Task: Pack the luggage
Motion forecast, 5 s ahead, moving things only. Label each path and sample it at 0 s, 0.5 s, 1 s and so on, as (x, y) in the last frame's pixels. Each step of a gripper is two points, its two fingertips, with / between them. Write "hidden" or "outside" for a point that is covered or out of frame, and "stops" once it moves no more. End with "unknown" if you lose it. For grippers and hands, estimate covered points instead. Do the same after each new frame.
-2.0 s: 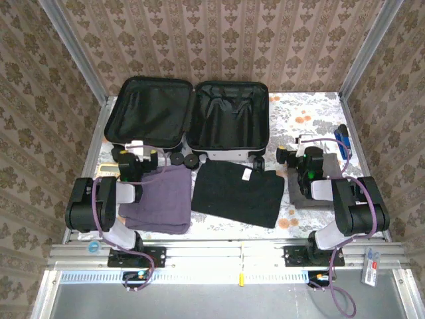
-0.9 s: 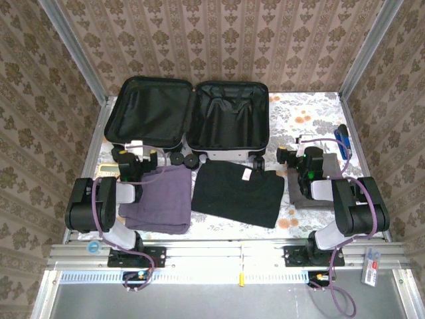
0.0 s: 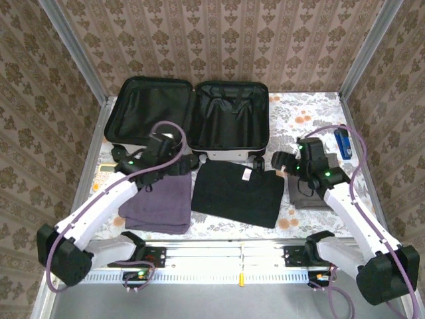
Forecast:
black folded garment: (237, 193) (237, 193) (237, 193) (237, 193) (236, 193) (235, 193) (234, 193) (233, 187) (231, 158) (230, 126) (229, 122)
robot's left gripper: (158, 162)/(183, 161) (187, 187)/(210, 190) (198, 180)/(220, 184) (200, 179)/(222, 184) (196, 180)/(218, 184) (203, 182)/(223, 186) (216, 186)/(222, 187) (218, 186)/(221, 187) (215, 149)/(218, 149) (213, 117)/(217, 117) (211, 112)/(214, 112)
robot's right gripper: (277, 157)/(299, 163) (265, 191)/(286, 197) (264, 193)/(284, 199) (262, 196)/(282, 201) (261, 196)/(281, 201) (257, 196)/(275, 199) (253, 193)/(260, 194) (255, 190)/(256, 190) (251, 151)/(253, 151) (249, 121)/(250, 121) (247, 112)/(248, 112)

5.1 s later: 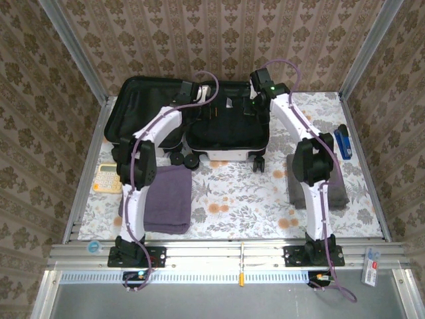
purple folded garment: (158, 199) (158, 199) (158, 199) (158, 199) (158, 199) (164, 200) (183, 200) (203, 199) stops
robot's left gripper: (211, 113)/(214, 113) (196, 96)/(208, 96) (195, 112)/(208, 112) (195, 147)/(211, 149) (180, 182)/(196, 185) (185, 194)/(189, 195) (221, 192)/(226, 193) (219, 175)/(232, 178) (169, 190)/(185, 188) (169, 201)/(184, 196) (170, 203)/(185, 199)
robot's right gripper: (246, 112)/(248, 112) (251, 100)/(264, 103) (266, 120)/(281, 123) (282, 166)/(298, 171) (265, 169)/(280, 174) (266, 168)/(282, 173) (268, 169)/(283, 173) (264, 170)/(279, 174) (240, 183)/(255, 184) (227, 189)/(242, 188) (223, 191)/(237, 190)

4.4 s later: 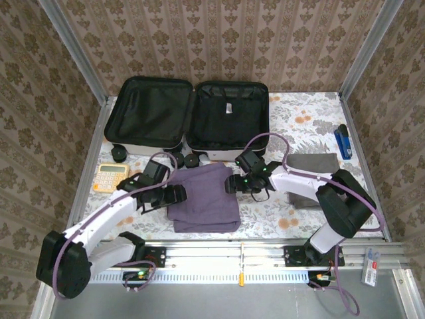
purple folded garment: (203, 199) (204, 198) (204, 198) (205, 192) (205, 182) (213, 159) (225, 128) (234, 110) stops
robot's left gripper: (168, 201)/(183, 197) (169, 203)/(184, 199) (174, 202)/(187, 198) (184, 196)/(185, 196) (181, 181)/(183, 180) (189, 153)/(191, 153) (211, 111)/(213, 111) (211, 99)/(220, 95) (198, 102)/(209, 97) (209, 128)/(222, 128) (228, 146)/(241, 148)
robot's right gripper: (228, 188)/(243, 188) (224, 191)/(239, 191) (222, 193)/(233, 192) (225, 191)/(225, 191) (220, 175)/(221, 175) (232, 149)/(233, 149) (247, 110)/(248, 110) (242, 95)/(252, 98) (259, 103)/(272, 106) (290, 133)/(307, 139) (294, 170)/(313, 177)

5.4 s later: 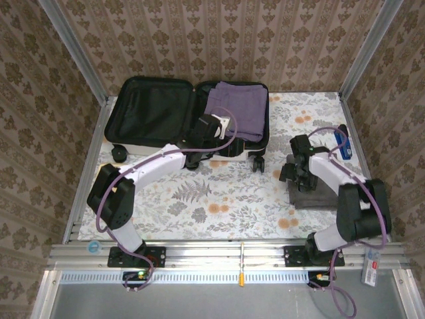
gray folded towel: (316, 181) (311, 181) (290, 187) (262, 191) (243, 192) (231, 191) stops
robot's left gripper: (229, 144)/(242, 146) (226, 144)/(240, 146) (225, 144)/(238, 146) (217, 147)/(231, 148) (198, 156)/(212, 157) (186, 157)/(201, 158) (193, 181)/(208, 181) (203, 188)/(217, 187) (205, 192)/(219, 190) (207, 191)/(219, 189) (214, 189)/(223, 187)
robot's right gripper: (286, 179)/(305, 185) (291, 183)/(299, 185) (269, 188)/(272, 188) (242, 189)/(245, 188) (222, 192)/(225, 191) (210, 190)/(220, 187) (238, 170)/(256, 167) (247, 182)/(267, 183) (242, 186)/(260, 189) (240, 186)/(256, 188) (233, 184)/(242, 186)

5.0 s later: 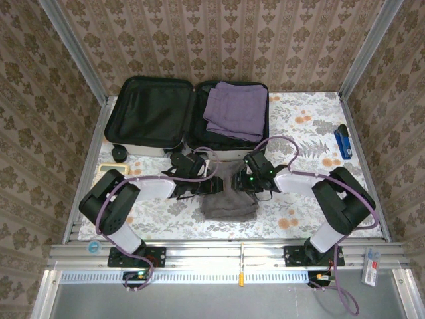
gray folded towel: (230, 191) (227, 190) (227, 173) (228, 134) (231, 116) (232, 110) stops
robot's left gripper: (214, 189)/(223, 187) (217, 188)/(220, 188) (216, 174)/(219, 174) (216, 127)/(219, 127) (223, 106)/(225, 105) (219, 107)/(224, 105) (194, 98)/(204, 95) (137, 106)/(153, 102) (99, 142)/(113, 135) (102, 146)/(113, 138) (108, 143)/(115, 138)
robot's right gripper: (233, 184)/(242, 186) (231, 186)/(233, 186) (230, 172)/(232, 172) (232, 124)/(234, 125) (235, 103)/(238, 104) (241, 105)/(243, 106) (246, 98)/(257, 102) (258, 98)/(271, 102) (264, 118)/(278, 122) (264, 121)/(276, 125) (259, 125)/(272, 128)

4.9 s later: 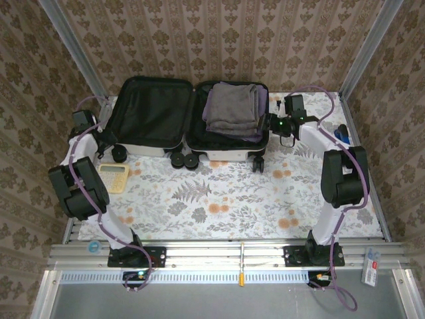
white hard-shell suitcase: (189, 120) (189, 120) (189, 120) (189, 119) (190, 116) (196, 110) (219, 104) (225, 115) (228, 120) stops
robot's left gripper: (106, 144)/(115, 138) (109, 141)/(112, 138) (109, 140)/(112, 138) (110, 137)/(112, 136) (111, 124)/(112, 123) (139, 100)/(141, 100) (214, 88)/(215, 88) (259, 98)/(273, 106) (190, 97)/(207, 101) (146, 120)/(162, 117) (156, 130)/(169, 127)
robot's right gripper: (260, 123)/(273, 127) (258, 128)/(268, 131) (264, 130)/(265, 130) (264, 130)/(265, 130) (264, 135)/(266, 135) (264, 135)/(266, 135) (264, 134)/(265, 134) (266, 134)/(277, 137) (278, 132)/(291, 138) (269, 123)/(280, 130) (260, 123)/(270, 129)

